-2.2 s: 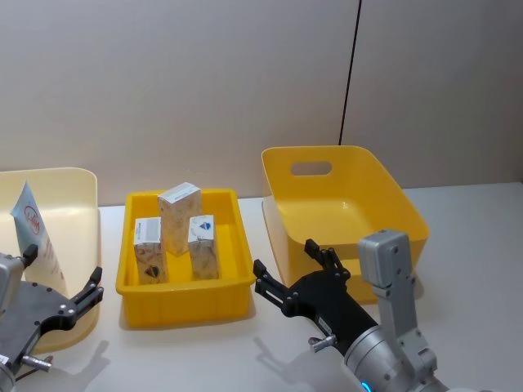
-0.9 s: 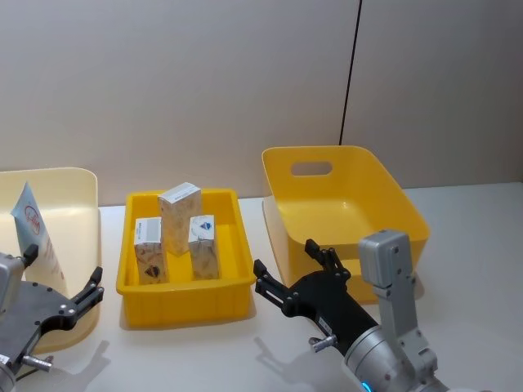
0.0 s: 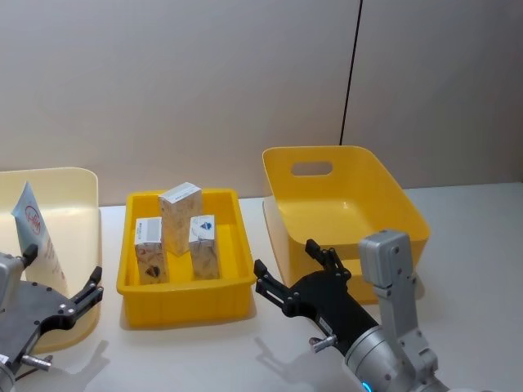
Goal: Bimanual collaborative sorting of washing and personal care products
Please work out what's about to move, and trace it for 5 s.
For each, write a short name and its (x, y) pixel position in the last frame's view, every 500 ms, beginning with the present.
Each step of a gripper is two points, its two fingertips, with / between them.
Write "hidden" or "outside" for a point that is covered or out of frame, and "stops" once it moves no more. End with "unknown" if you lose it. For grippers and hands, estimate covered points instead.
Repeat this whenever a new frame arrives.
blue and white cleanser tube: (42, 247) (42, 247) (42, 247) (42, 247) (42, 247) (44, 245) (46, 239) (43, 228) (39, 217) (47, 184) (80, 176)
left gripper: (34, 247)/(98, 269) (17, 250)/(82, 267) (3, 247)/(66, 258) (2, 242)/(61, 247) (12, 231)/(70, 235) (22, 224)/(74, 226) (26, 219)/(68, 217) (24, 207)/(57, 205) (23, 194)/(46, 192) (31, 163)/(53, 160) (66, 156)/(87, 154)

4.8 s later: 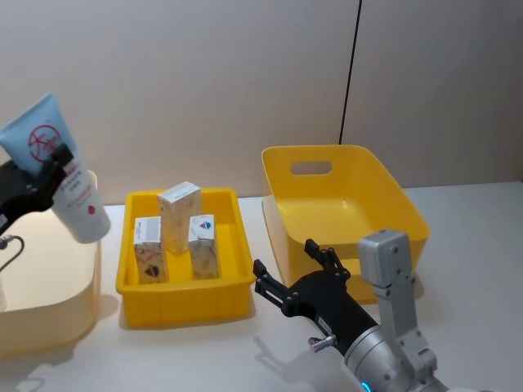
blue and white cleanser tube: (59, 171) (113, 183) (160, 200) (167, 201) stops
left gripper: (43, 151)/(65, 149) (101, 163)/(122, 161) (151, 178)/(172, 180) (159, 180)/(178, 184) (159, 180)/(178, 184) (159, 180)/(178, 184) (159, 180)/(179, 184) (159, 180)/(179, 184) (160, 180)/(180, 184) (162, 180)/(181, 184) (161, 177)/(185, 185)
right gripper: (257, 263)/(309, 243) (257, 263)/(309, 243) (257, 263)/(309, 243) (257, 263)/(309, 243) (253, 266)/(304, 244) (232, 267)/(283, 241) (198, 260)/(251, 231) (171, 251)/(227, 220) (157, 243)/(213, 212) (147, 238)/(203, 206) (147, 234)/(197, 205)

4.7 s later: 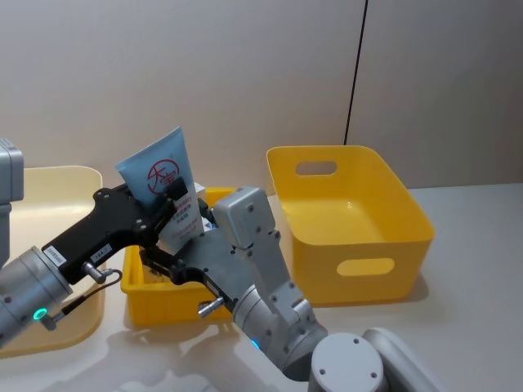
blue and white cleanser tube: (170, 200) (169, 200) (168, 201) (193, 195) (235, 185) (303, 160) (361, 139) (373, 146) (366, 165) (356, 185) (346, 204)
left gripper: (163, 180)/(182, 184) (160, 175)/(186, 185) (158, 170)/(190, 187) (155, 167)/(192, 189) (151, 166)/(193, 192) stops
right gripper: (144, 236)/(199, 203) (149, 233)/(195, 206) (155, 231)/(190, 208) (179, 221)/(211, 203) (215, 207)/(248, 193) (279, 175)/(317, 167) (334, 152)/(377, 150) (348, 159)/(388, 159) (341, 172)/(381, 170) (331, 181)/(373, 176) (320, 189)/(365, 182)

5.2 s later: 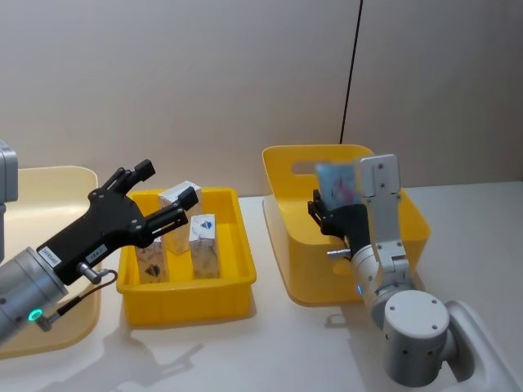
blue and white cleanser tube: (342, 212) (343, 218) (344, 223) (347, 225) stops
left gripper: (150, 165)/(193, 193) (151, 165)/(193, 193) (151, 165)/(194, 193) (152, 165)/(194, 193) (153, 165)/(195, 193) (154, 165)/(197, 193) (141, 180)/(187, 207) (115, 205)/(166, 230) (80, 228)/(137, 251) (40, 246)/(104, 268) (34, 247)/(98, 270)
right gripper: (316, 193)/(362, 185) (315, 193)/(365, 185) (314, 193)/(367, 185) (315, 184)/(372, 178) (317, 173)/(375, 166) (313, 169)/(371, 159) (297, 190)/(354, 177) (275, 234)/(328, 216) (263, 259)/(314, 239) (257, 263)/(308, 243) (244, 254)/(295, 234)

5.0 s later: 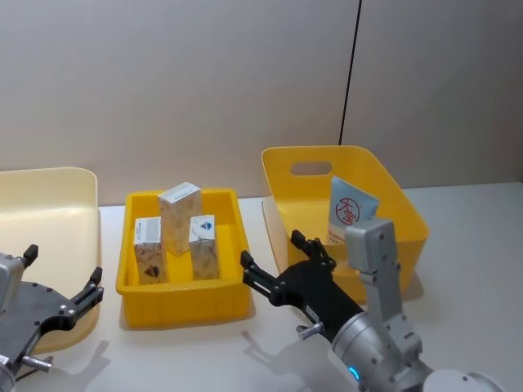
soap box with blue logo: (203, 247) (203, 247) (203, 247) (203, 247) (203, 247) (203, 247) (203, 247) (206, 247) (211, 246) (216, 225) (235, 185)
right gripper: (244, 254)/(295, 234) (221, 253)/(270, 227) (204, 247)/(253, 221) (192, 244)/(242, 220) (182, 244)/(231, 221) (178, 242)/(226, 220) (177, 239)/(225, 218) (183, 234)/(221, 217) (194, 229)/(217, 219) (197, 203)/(222, 194) (218, 162)/(244, 153)

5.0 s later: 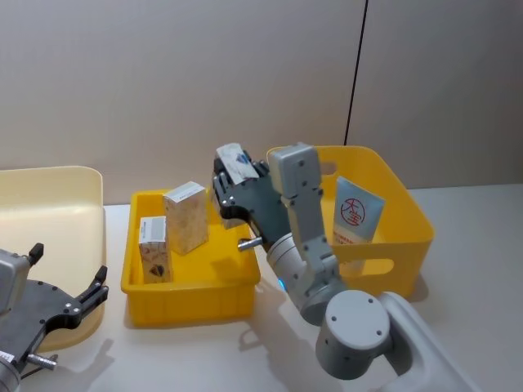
soap box with blue logo: (235, 185) (266, 168) (297, 176) (318, 183) (328, 192) (332, 202) (330, 210) (311, 222) (297, 228) stops
right gripper: (218, 162)/(244, 153) (248, 143)/(276, 136) (279, 150)/(307, 143) (301, 156)/(329, 150) (313, 165)/(341, 160) (317, 175)/(346, 169) (315, 178)/(343, 173) (306, 181)/(348, 173) (298, 182)/(354, 172) (291, 179)/(350, 166) (283, 177)/(342, 163)

